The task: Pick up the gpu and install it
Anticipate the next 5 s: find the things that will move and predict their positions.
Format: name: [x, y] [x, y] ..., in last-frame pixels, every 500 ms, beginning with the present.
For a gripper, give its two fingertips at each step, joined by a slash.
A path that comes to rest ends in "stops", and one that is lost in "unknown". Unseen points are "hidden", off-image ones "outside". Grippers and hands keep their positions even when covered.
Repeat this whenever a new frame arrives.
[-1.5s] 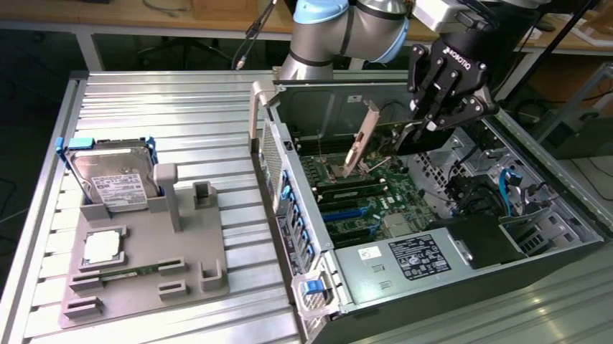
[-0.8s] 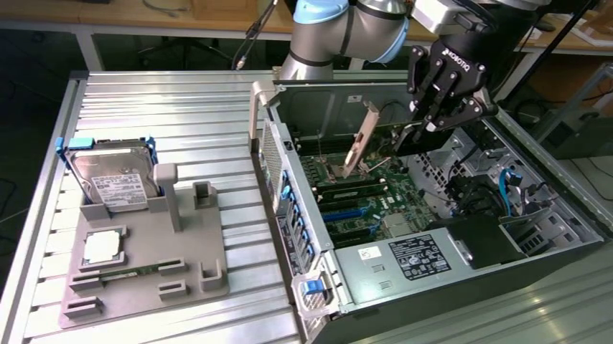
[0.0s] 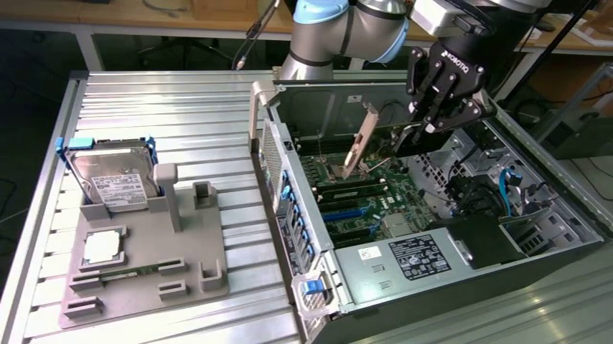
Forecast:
gripper: [410, 130]/[417, 138] [409, 131]/[416, 139] [409, 132]/[416, 141] [408, 133]/[415, 141] [408, 133]/[414, 142] [408, 134]/[414, 142] [408, 134]/[414, 143] [408, 134]/[414, 143] [407, 136]/[412, 145] [404, 139]/[410, 147] [402, 139]/[408, 148]

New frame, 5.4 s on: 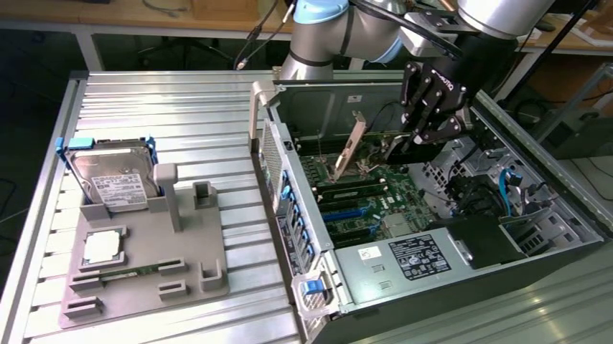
graphics card with metal bracket: [388, 148] [388, 148] [387, 149] [387, 151] [386, 152] [385, 153] [384, 155] [383, 156] [381, 157] [379, 158] [377, 160]
gripper: [402, 139]/[407, 148] [402, 139]/[407, 148] [401, 140]/[407, 149] [401, 142]/[406, 151] [400, 144]/[406, 153] [399, 145]/[404, 154] [398, 147]/[403, 155] [396, 148]/[401, 157] [394, 149]/[399, 158] [392, 150]/[397, 159] [390, 152]/[395, 161]

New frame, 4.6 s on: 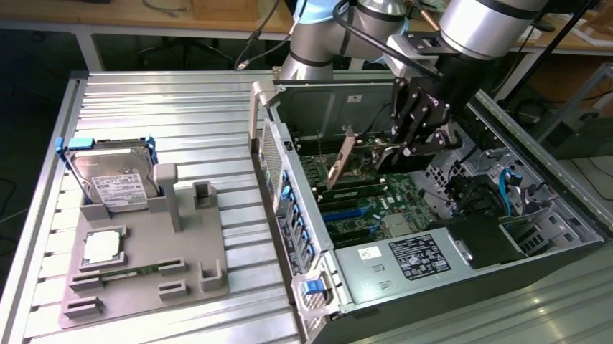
graphics card with metal bracket: [378, 159] [376, 161] [375, 162] [373, 164] [372, 165] [371, 166] [371, 167] stops
gripper: [392, 150]/[397, 159] [390, 152]/[395, 161] [388, 154]/[393, 163] [387, 155]/[392, 164] [386, 156]/[391, 165] [385, 157]/[390, 166] [384, 159]/[389, 167] [384, 160]/[388, 168] stops

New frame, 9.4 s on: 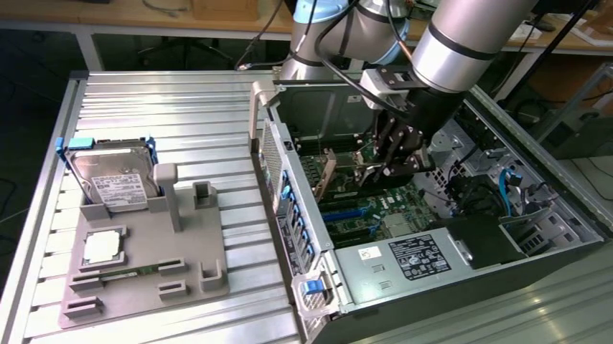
graphics card with metal bracket: [362, 176] [362, 177] [361, 178] [361, 179] [360, 180] [360, 181] [359, 184] [358, 187] stops
gripper: [375, 169]/[379, 177] [374, 170]/[378, 179] [374, 171]/[378, 180] [373, 172]/[378, 181] [373, 173]/[377, 181] [373, 174]/[377, 182] [373, 175]/[377, 184] [371, 178]/[376, 187] stops

